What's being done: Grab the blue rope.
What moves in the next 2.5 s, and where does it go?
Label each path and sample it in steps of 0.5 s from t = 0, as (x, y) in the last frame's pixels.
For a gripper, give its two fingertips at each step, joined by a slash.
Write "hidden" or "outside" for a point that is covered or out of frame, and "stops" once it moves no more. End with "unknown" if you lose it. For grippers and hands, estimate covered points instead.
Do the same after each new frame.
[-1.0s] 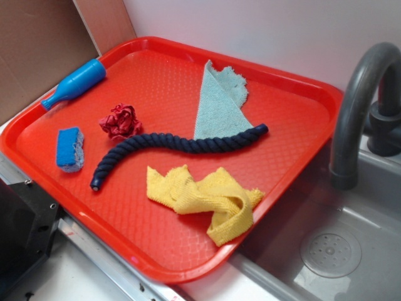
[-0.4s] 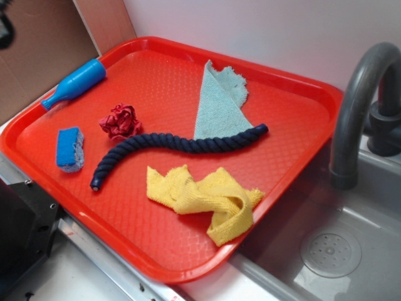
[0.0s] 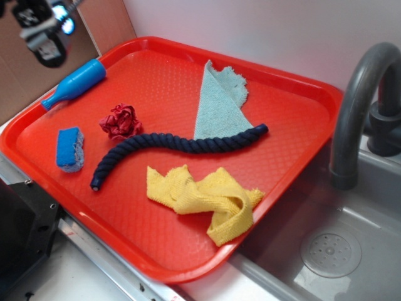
robot's right gripper: (64, 42)/(59, 65) (131, 76)/(117, 108) (163, 113)/(148, 146) (173, 140)/(158, 176) (177, 148)/(167, 173) (177, 153)/(171, 168)

